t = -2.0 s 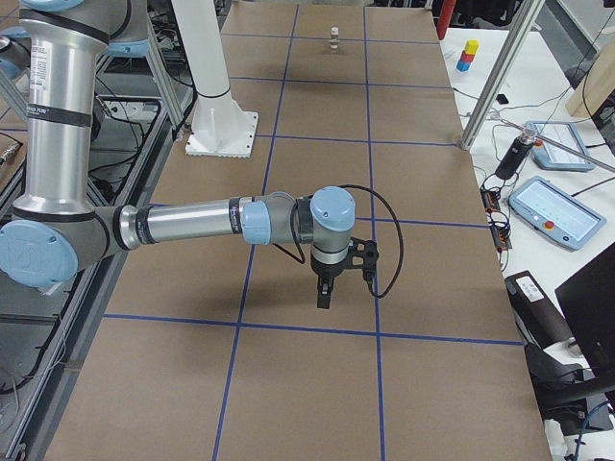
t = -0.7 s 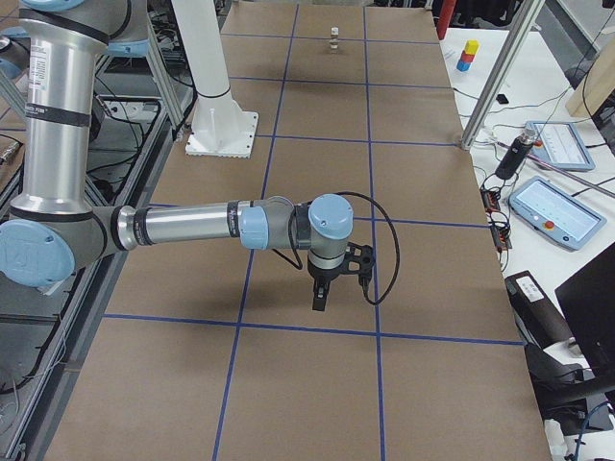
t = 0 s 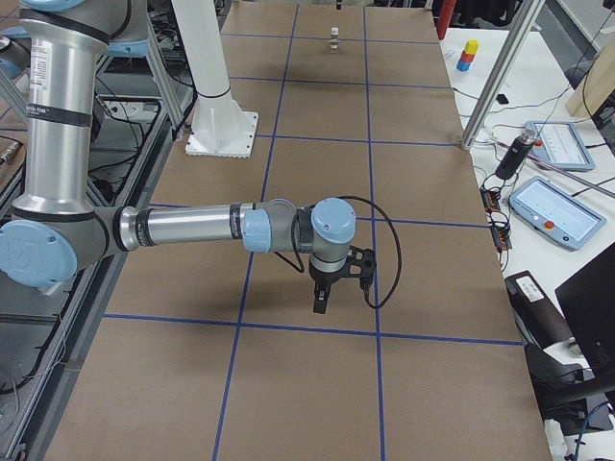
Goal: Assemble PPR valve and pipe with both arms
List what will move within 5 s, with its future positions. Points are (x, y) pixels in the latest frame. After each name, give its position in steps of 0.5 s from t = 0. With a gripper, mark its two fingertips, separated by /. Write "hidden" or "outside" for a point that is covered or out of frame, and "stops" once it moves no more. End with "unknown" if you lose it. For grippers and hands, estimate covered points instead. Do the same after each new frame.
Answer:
white PPR valve: (334, 38) (334, 38) (334, 38) (334, 38) (335, 39) (337, 40) (341, 42) (346, 53) (346, 84) (347, 114) (348, 129)
robot's left gripper: (336, 1)/(335, 9) (337, 14)/(336, 23) (334, 23)/(332, 32) (334, 26)/(332, 34) (333, 29)/(332, 34) (335, 31)/(334, 35) (339, 31)/(339, 34) (345, 40)/(346, 43) (338, 75)/(340, 79) (343, 110)/(347, 115) (344, 124)/(349, 129)

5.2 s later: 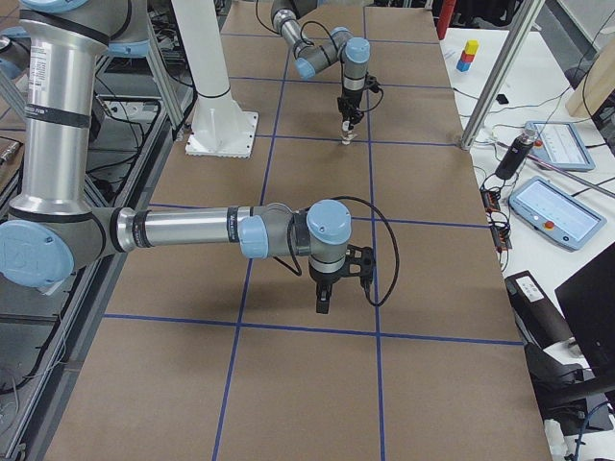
robot's left gripper: (344, 125)/(348, 130) (344, 125)/(349, 129) (344, 124)/(349, 129) (344, 123)/(349, 128) (341, 117)/(353, 129) (334, 101)/(345, 112) (325, 74)/(330, 83) (326, 59)/(329, 69) stops
robot's right gripper: (326, 274)/(323, 306) (326, 275)/(323, 307) (325, 275)/(323, 307) (325, 276)/(322, 308) (325, 276)/(322, 308) (327, 259)/(324, 289) (322, 231)/(320, 259) (312, 208)/(310, 234) (298, 195)/(298, 217) (287, 197)/(288, 215) (282, 201)/(284, 219)

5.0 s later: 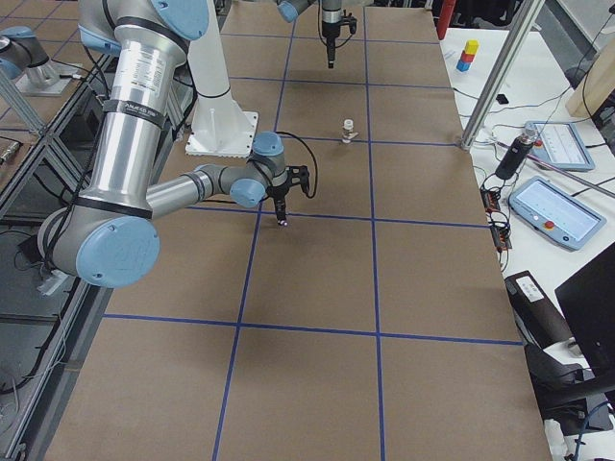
short metal pipe fitting: (283, 220) (283, 220) (283, 220) (283, 220) (283, 220) (283, 220) (287, 215) (292, 207) (298, 199) (313, 172) (325, 152)
robot's left gripper: (328, 59)/(329, 69) (328, 58)/(329, 68) (328, 58)/(328, 68) (327, 58)/(328, 68) (327, 58)/(328, 68) (327, 58)/(328, 68) (327, 58)/(328, 68) (327, 57)/(328, 68) (326, 56)/(327, 66) (327, 49)/(327, 59) (333, 41)/(330, 51)
robot's right gripper: (282, 202)/(284, 219) (282, 204)/(283, 220) (282, 207)/(283, 220) (281, 208)/(283, 221) (281, 209)/(282, 222) (281, 210)/(282, 222) (282, 213)/(282, 221) (284, 212)/(284, 218) (293, 200)/(294, 206) (317, 156)/(317, 162) (335, 123)/(334, 127)

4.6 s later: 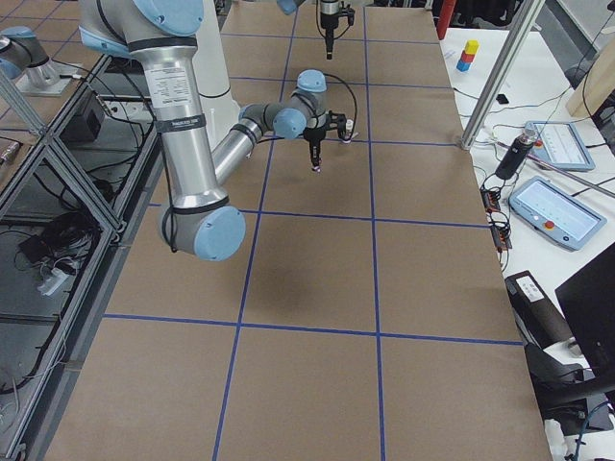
short metal pipe fitting: (316, 166) (327, 149) (337, 131) (348, 114) stops
robot's right gripper: (321, 147)/(320, 152) (338, 119)/(337, 123) (345, 109)/(344, 114) (349, 107)/(348, 111) (349, 109)/(348, 113) (349, 112)/(348, 116) stops

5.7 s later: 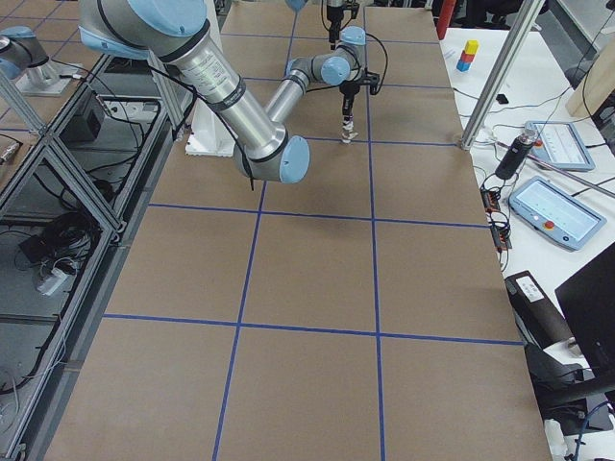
robot's left gripper: (335, 40)/(331, 50) (335, 40)/(331, 50) (335, 39)/(331, 49) (336, 32)/(333, 41) (338, 16)/(332, 25) (339, 1)/(333, 10) stops
robot's right gripper: (347, 116)/(346, 120) (348, 112)/(345, 122) (347, 107)/(345, 120) (338, 115)/(334, 133) (330, 146)/(328, 166) (328, 205)/(328, 230) (323, 258)/(323, 287) (327, 267)/(327, 296) (336, 263)/(338, 293) (336, 267)/(337, 296) (334, 268)/(335, 298)

